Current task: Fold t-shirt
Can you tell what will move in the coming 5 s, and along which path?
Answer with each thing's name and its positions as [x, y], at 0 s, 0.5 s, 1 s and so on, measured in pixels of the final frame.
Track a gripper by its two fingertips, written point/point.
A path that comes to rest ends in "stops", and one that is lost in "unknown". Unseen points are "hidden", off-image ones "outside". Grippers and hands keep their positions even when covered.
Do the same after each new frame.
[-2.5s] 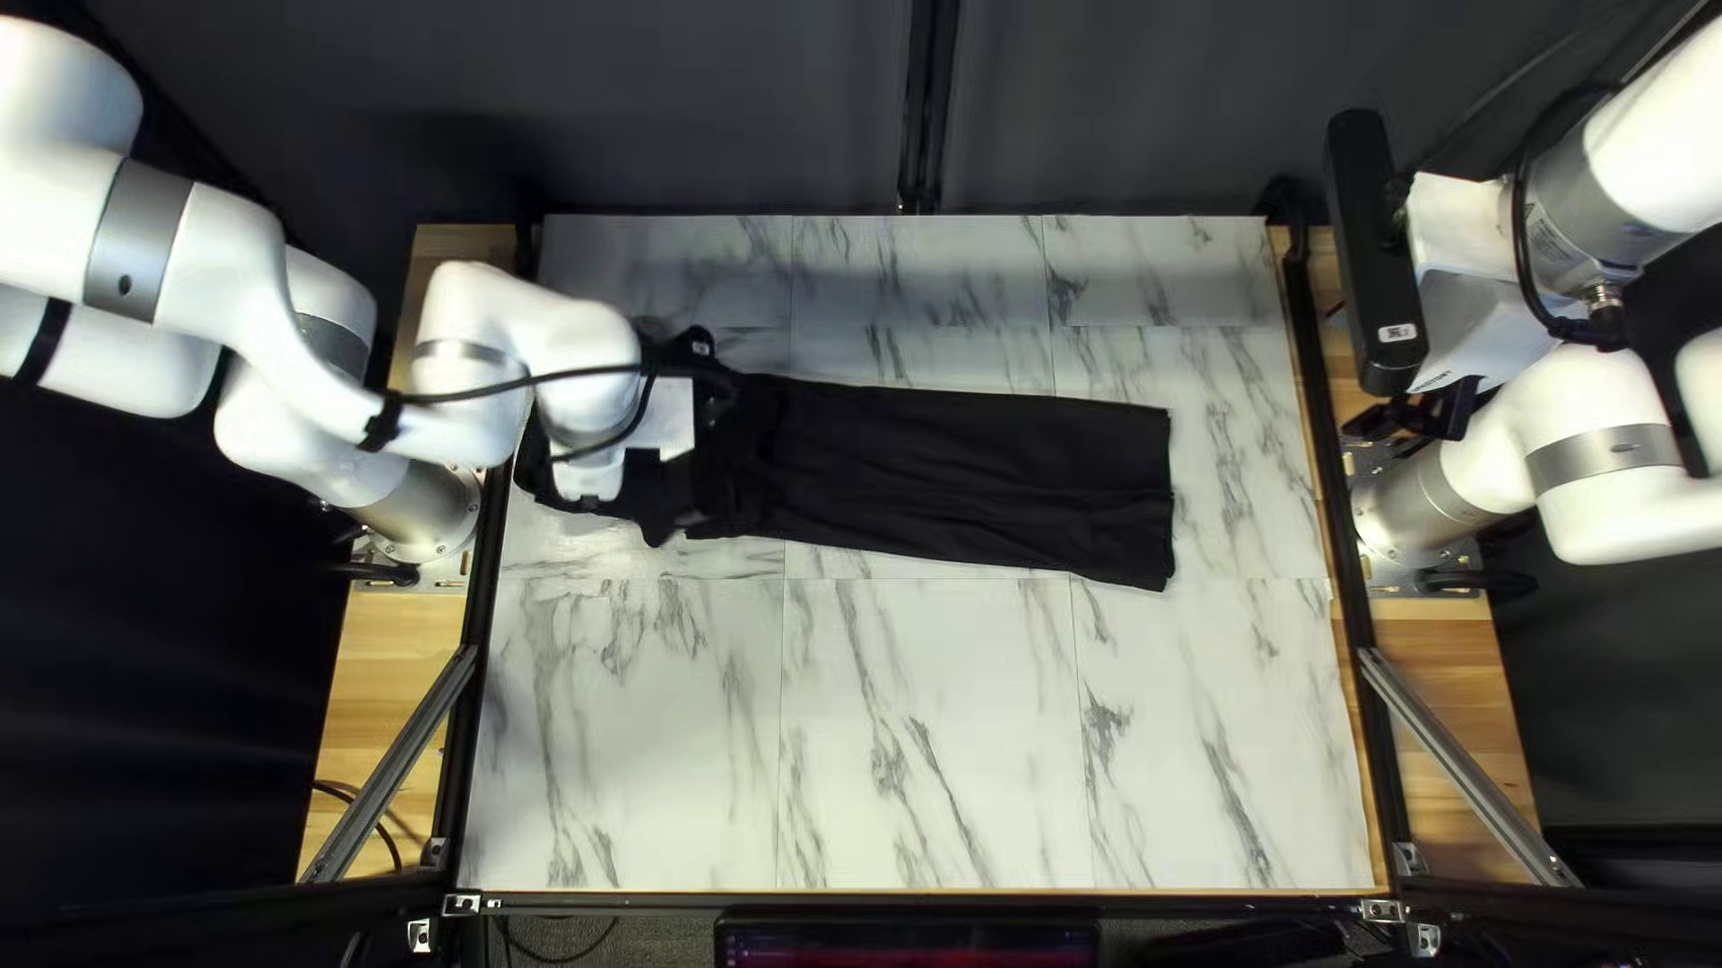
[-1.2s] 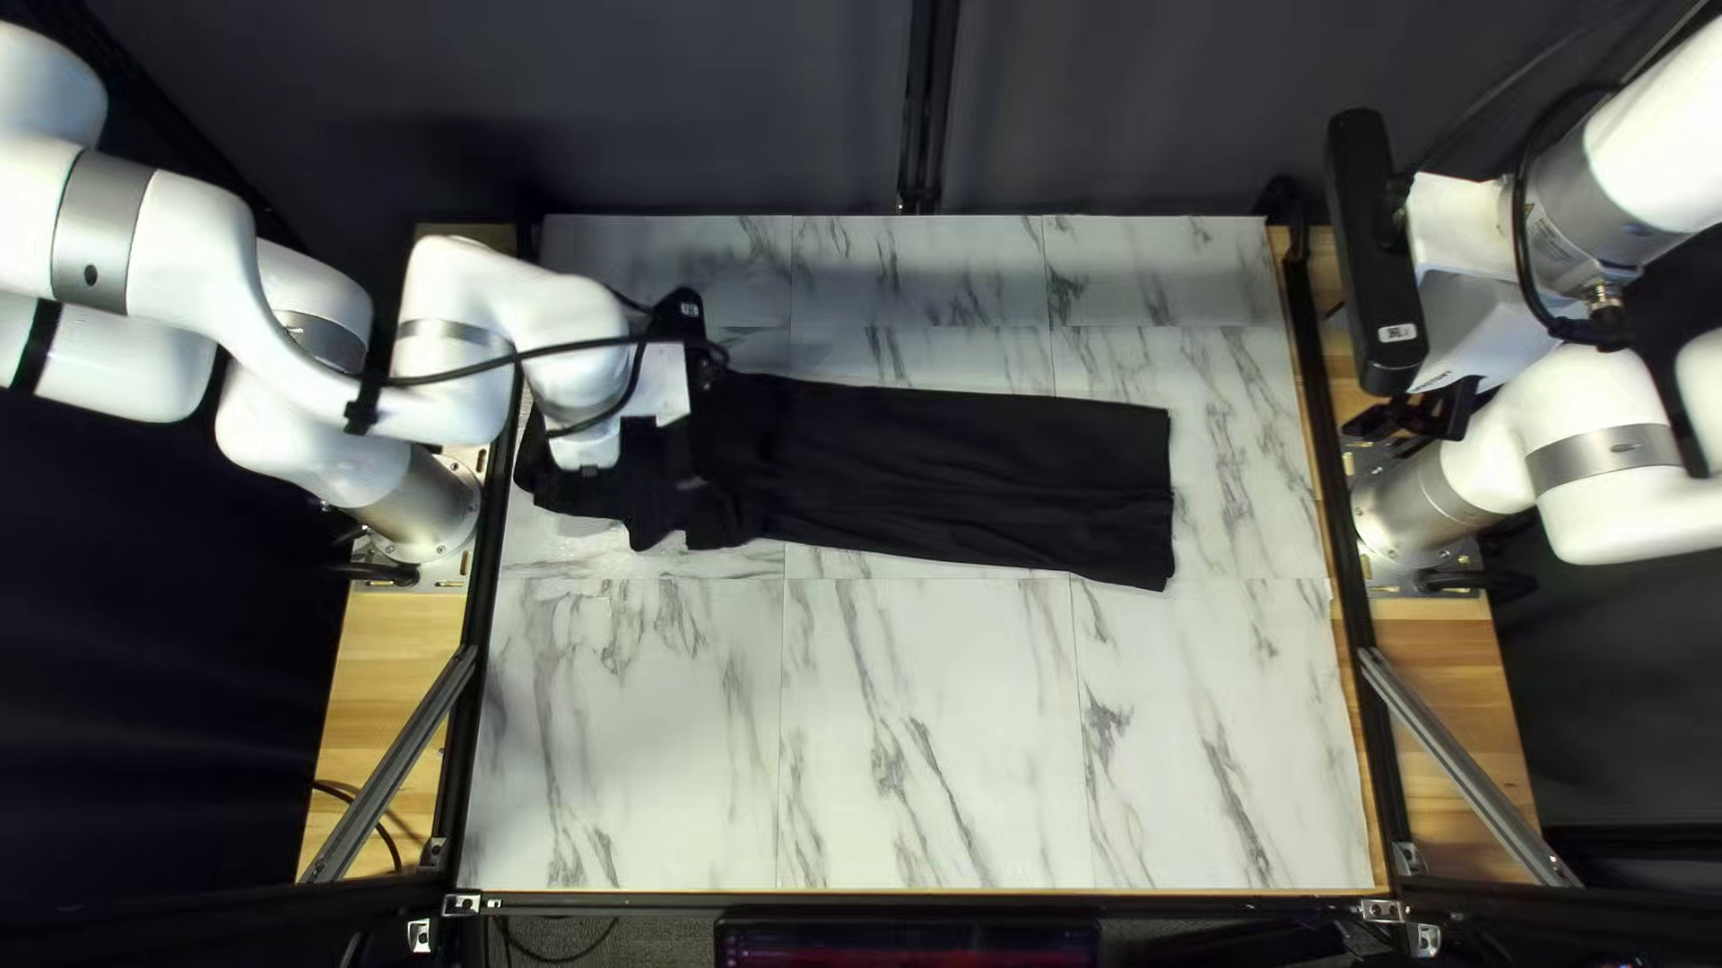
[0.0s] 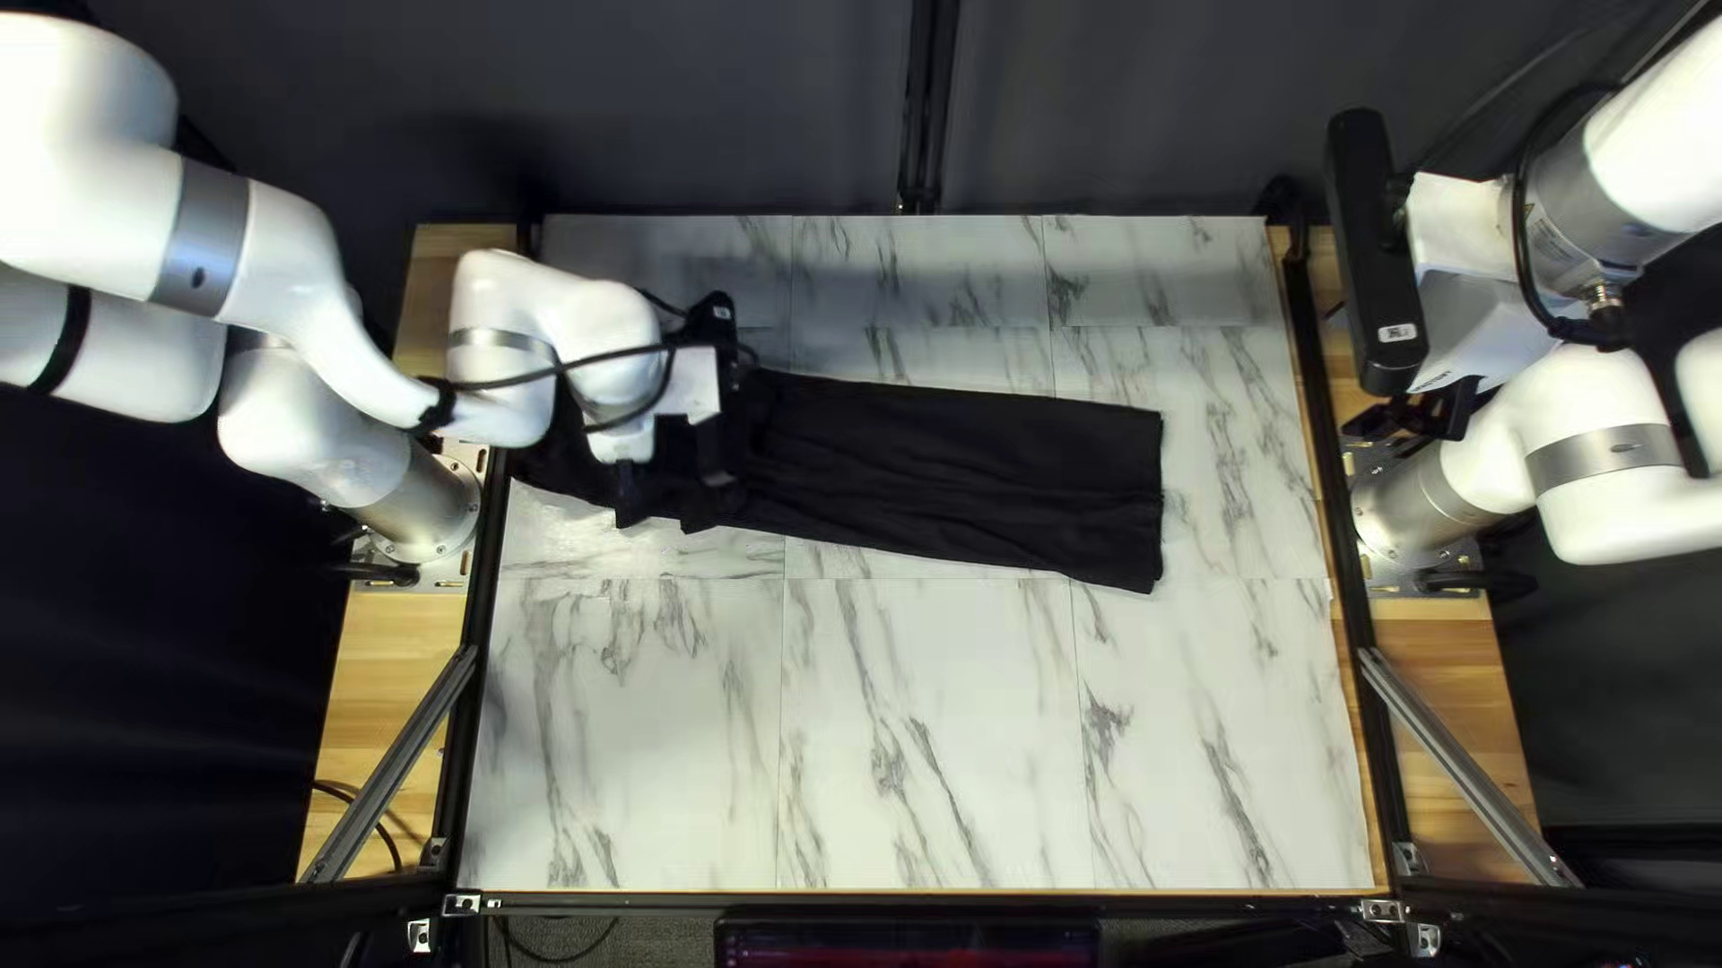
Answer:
left gripper: [630, 514]/[640, 452] [677, 522]/[686, 460] [724, 531]/[731, 469] [760, 527]/[765, 469] [750, 493]/[751, 444] [719, 499]/[719, 444] [685, 512]/[686, 455] [690, 510]/[691, 450] [695, 507]/[697, 446] [702, 498]/[706, 438] [710, 487]/[716, 428]

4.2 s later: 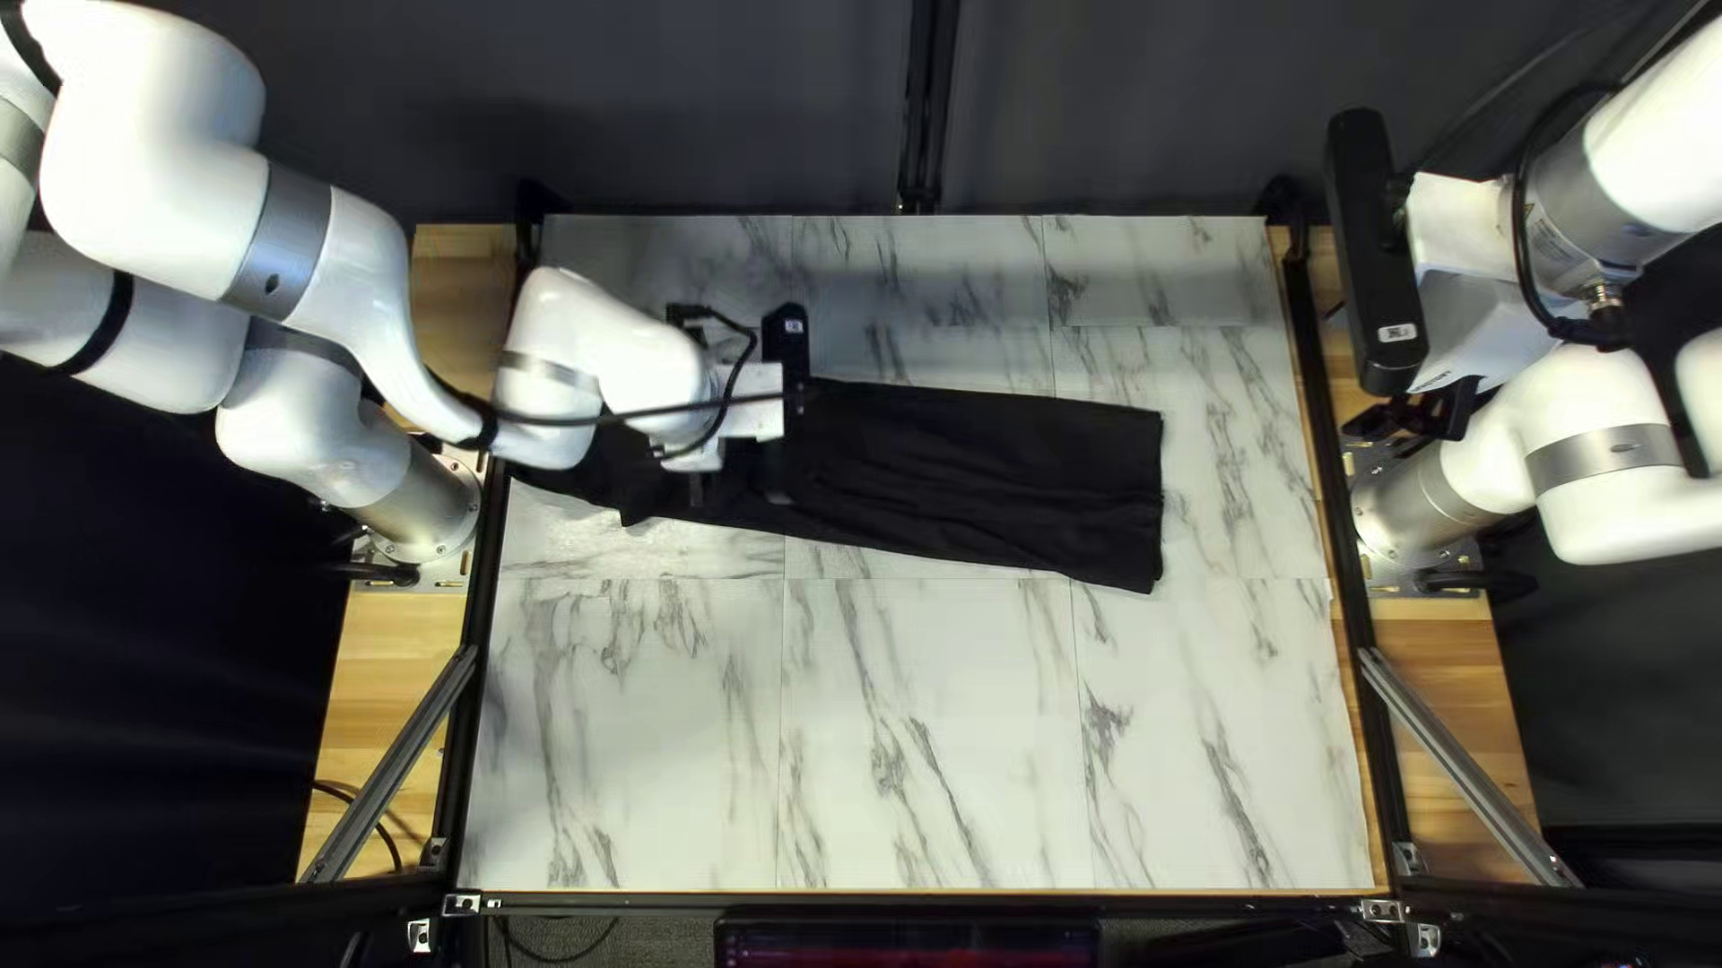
left gripper: [697, 505]/[699, 444] [705, 494]/[710, 434] [712, 490]/[718, 432] [715, 497]/[722, 445] [714, 507]/[719, 481] [709, 515]/[712, 502] [708, 514]/[710, 503] [710, 516]/[713, 506] [714, 520]/[717, 509] [714, 528]/[717, 517] [710, 541]/[713, 530]

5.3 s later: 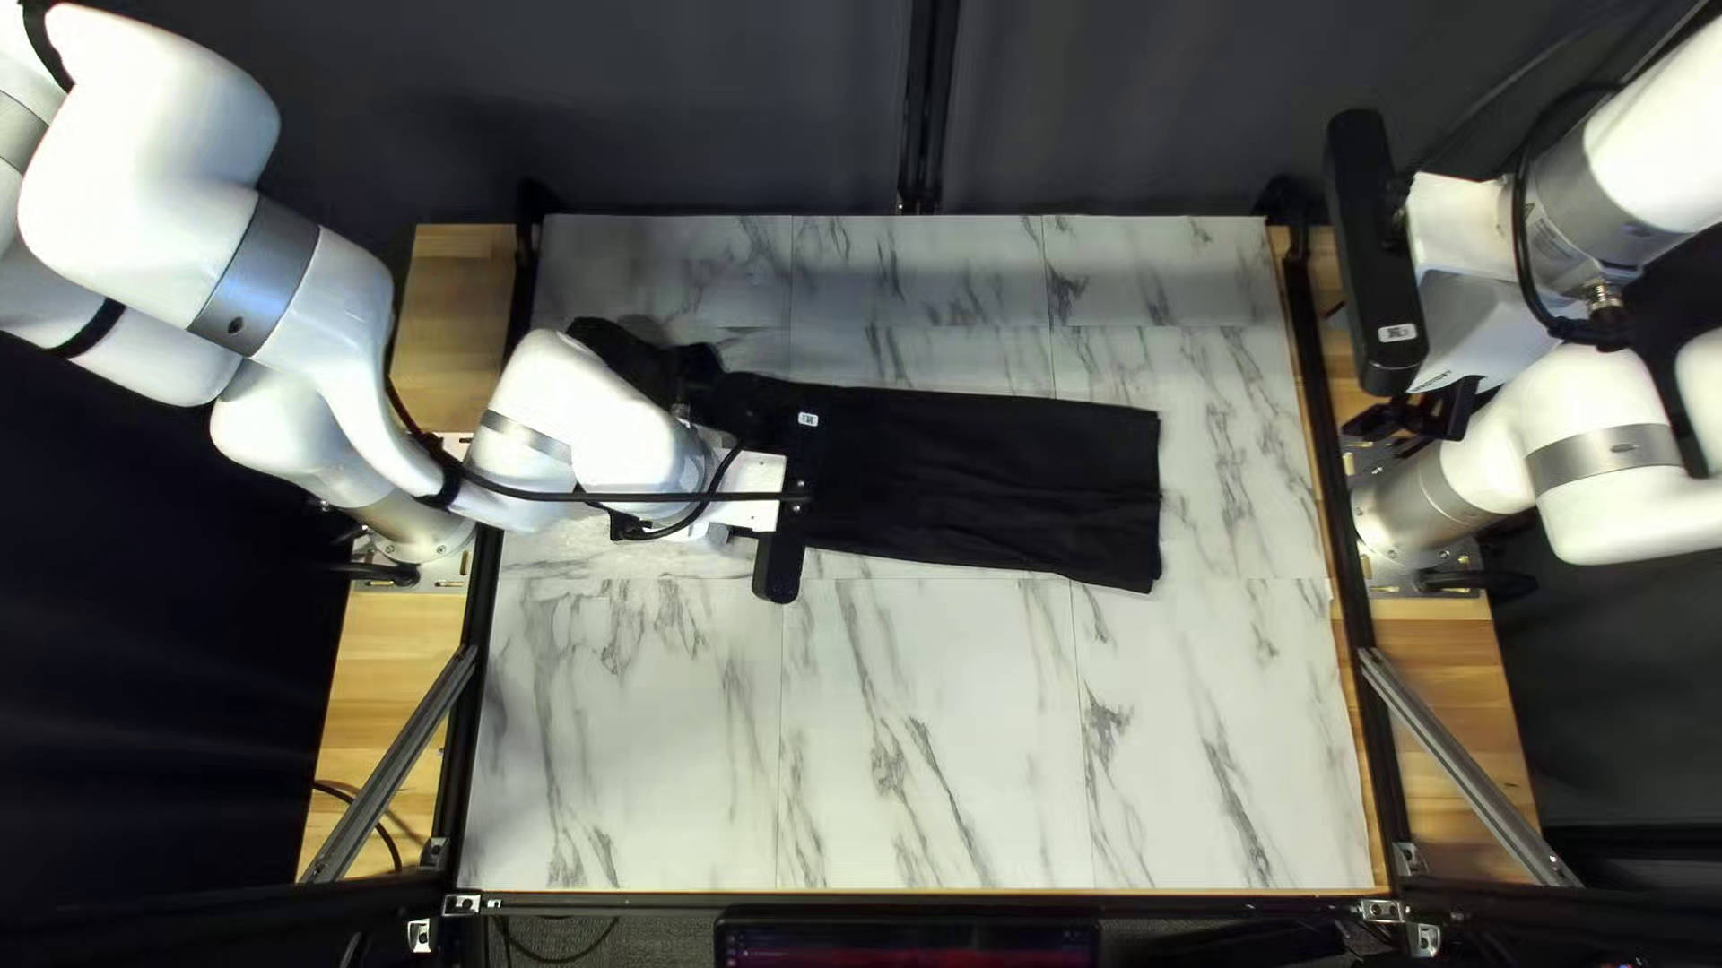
left gripper: [708, 549]/[710, 538] [708, 551]/[710, 540] [720, 477]/[723, 459] [706, 478]/[716, 423] [623, 483]/[634, 424] [605, 475]/[614, 430] [607, 463]/[614, 438] [605, 472]/[610, 457] [600, 500]/[603, 488] [585, 528]/[587, 518] [573, 538]/[573, 516]

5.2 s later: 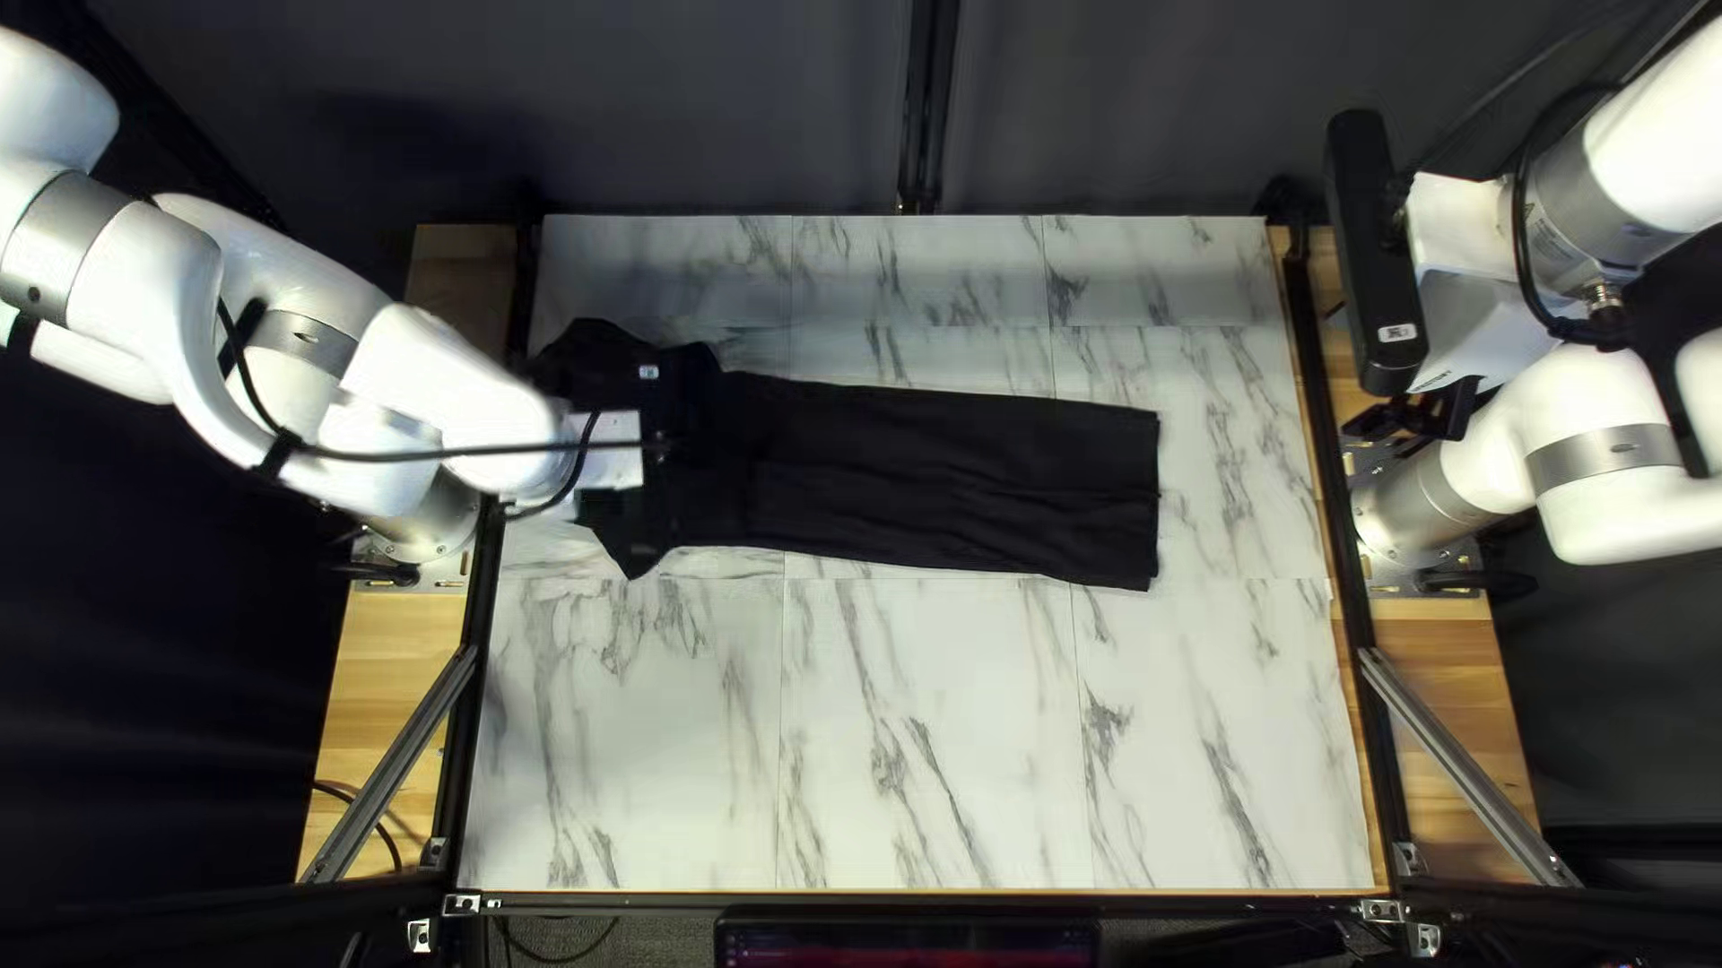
left gripper: [573, 532]/[573, 500] [584, 510]/[584, 461] [623, 512]/[624, 453] [667, 517]/[671, 459] [679, 505]/[684, 450] [690, 493]/[698, 442] [667, 502]/[674, 456] [639, 514]/[645, 474] [614, 524]/[619, 491] [620, 513]/[623, 502] [625, 500]/[628, 485]

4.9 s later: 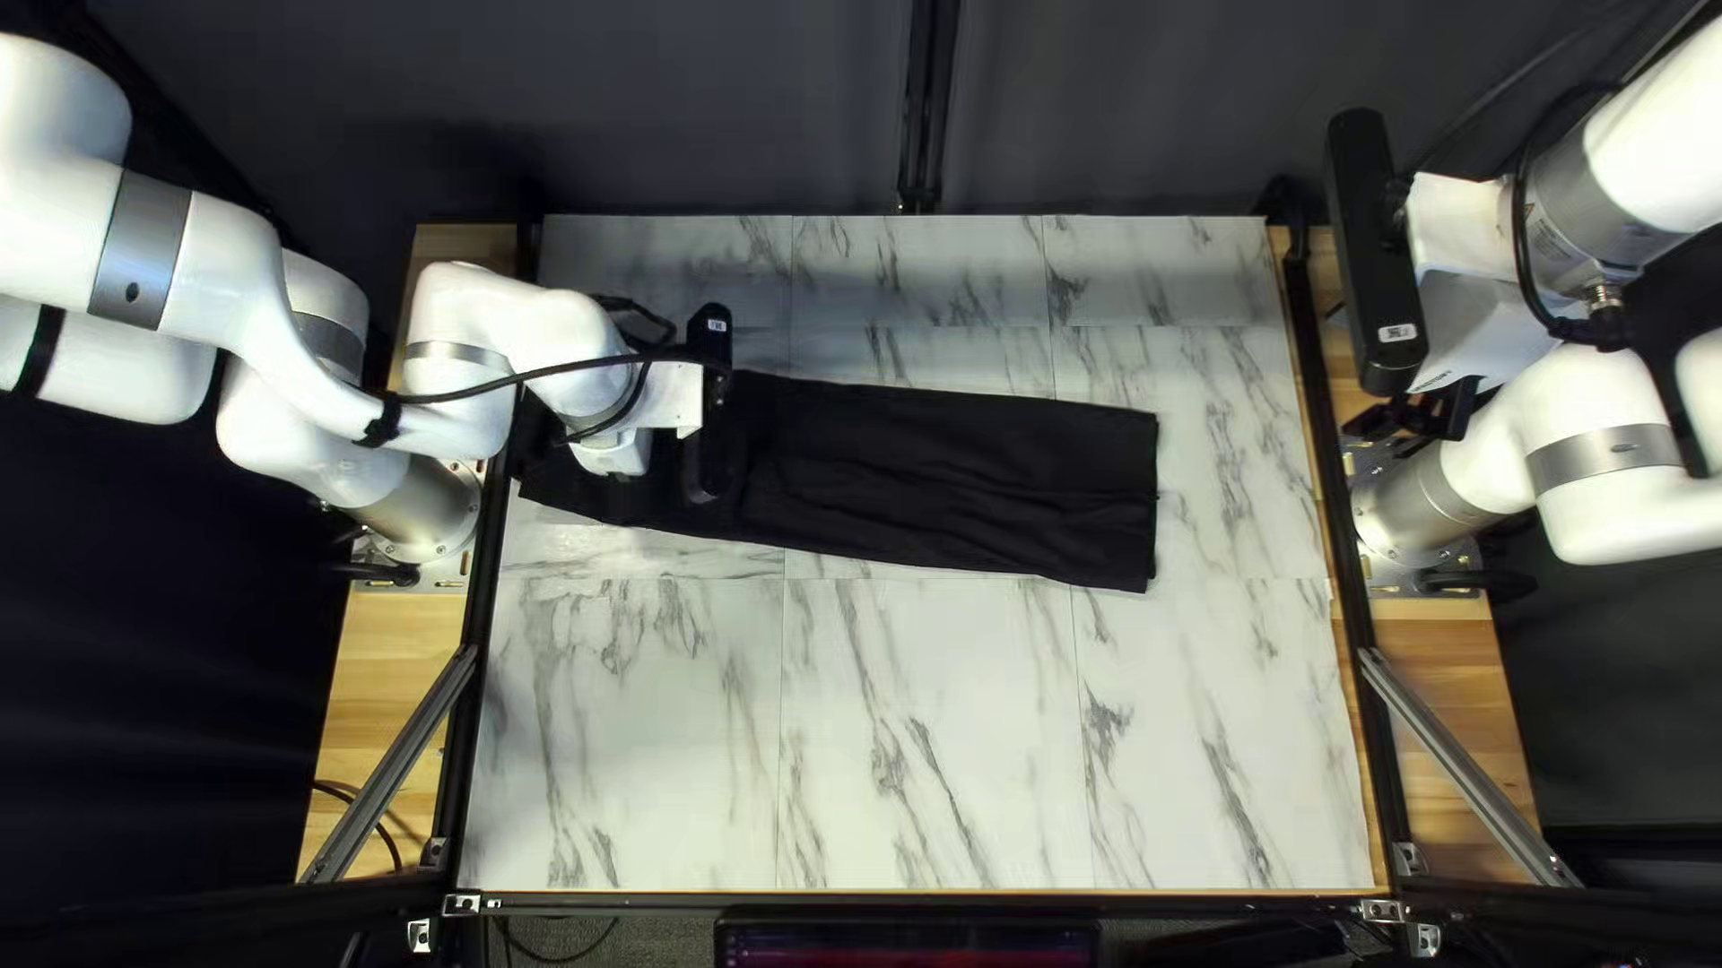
left gripper: [624, 497]/[627, 487] [628, 509]/[633, 482] [653, 541]/[659, 494] [683, 568]/[686, 508] [707, 574]/[705, 513] [695, 536]/[684, 476] [689, 508]/[671, 450] [689, 491]/[670, 435] stops

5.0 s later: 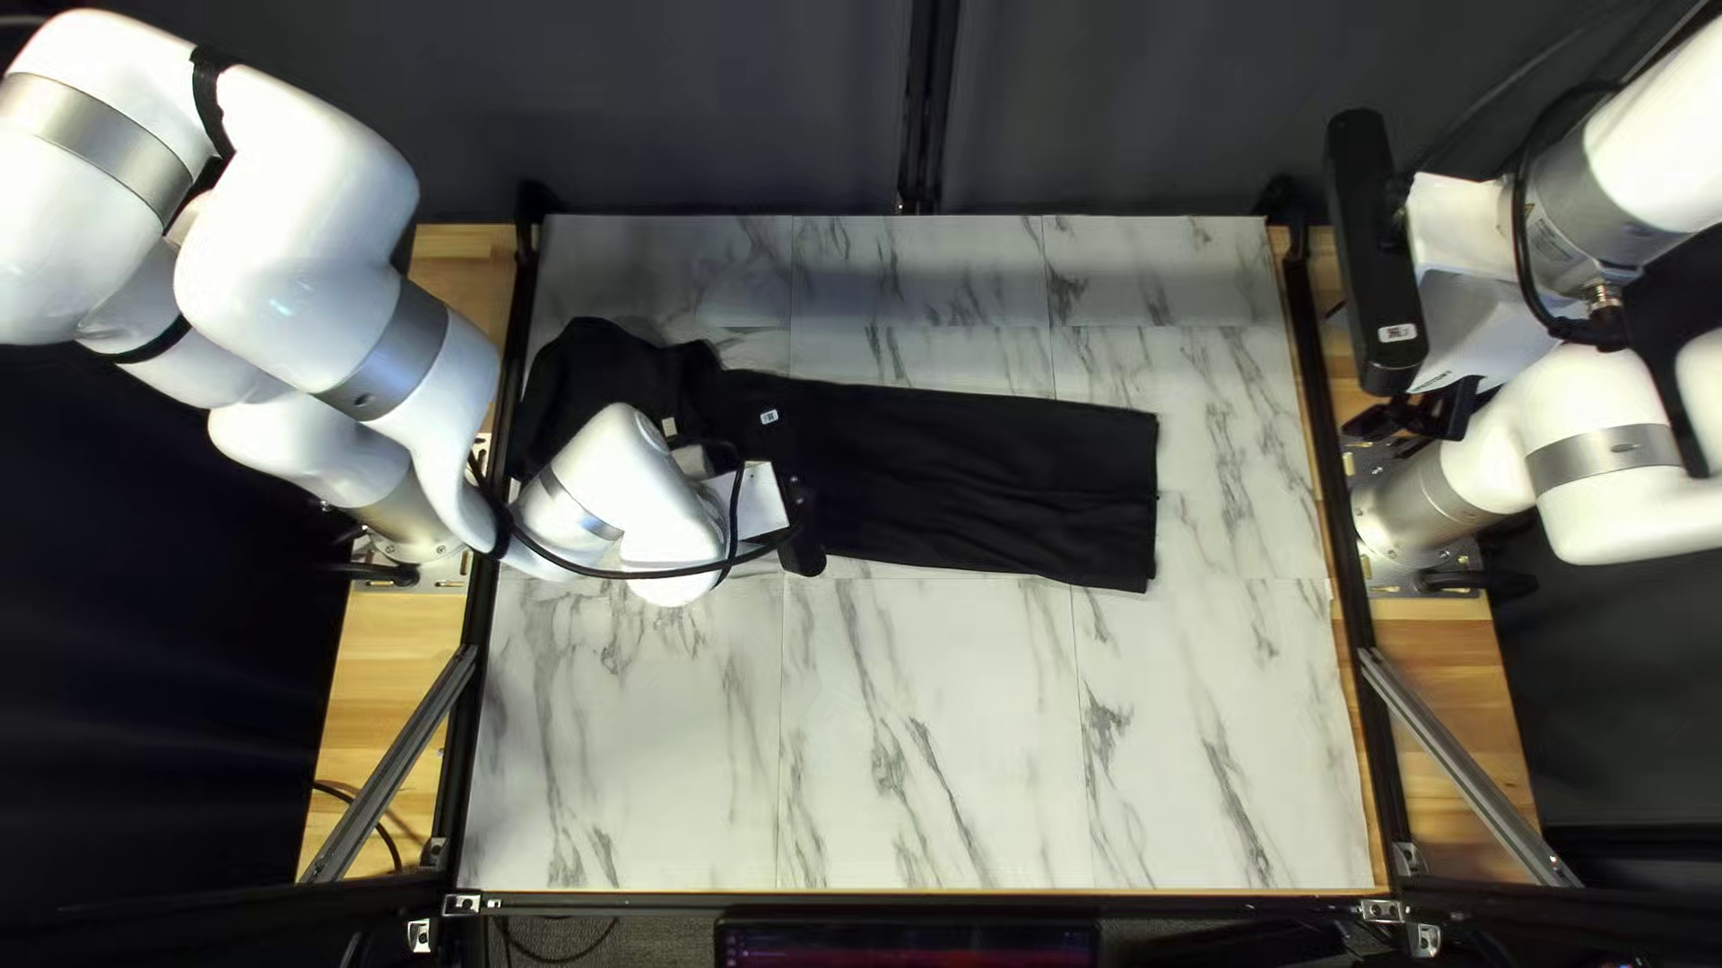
left gripper: [683, 481]/[667, 430] [691, 479]/[675, 425] [699, 479]/[683, 425] [684, 472]/[669, 415] [626, 476]/[623, 415] [530, 461]/[538, 398] [484, 457]/[495, 393] stops
right gripper: [1391, 454]/[1345, 430] [1391, 454]/[1345, 430] [1391, 454]/[1345, 430] [1391, 454]/[1345, 430] [1391, 454]/[1345, 430] [1391, 454]/[1345, 430] [1391, 454]/[1345, 430] [1388, 456]/[1342, 432] [1329, 478]/[1286, 452] [1168, 555]/[1134, 521] [1144, 600]/[1117, 557]

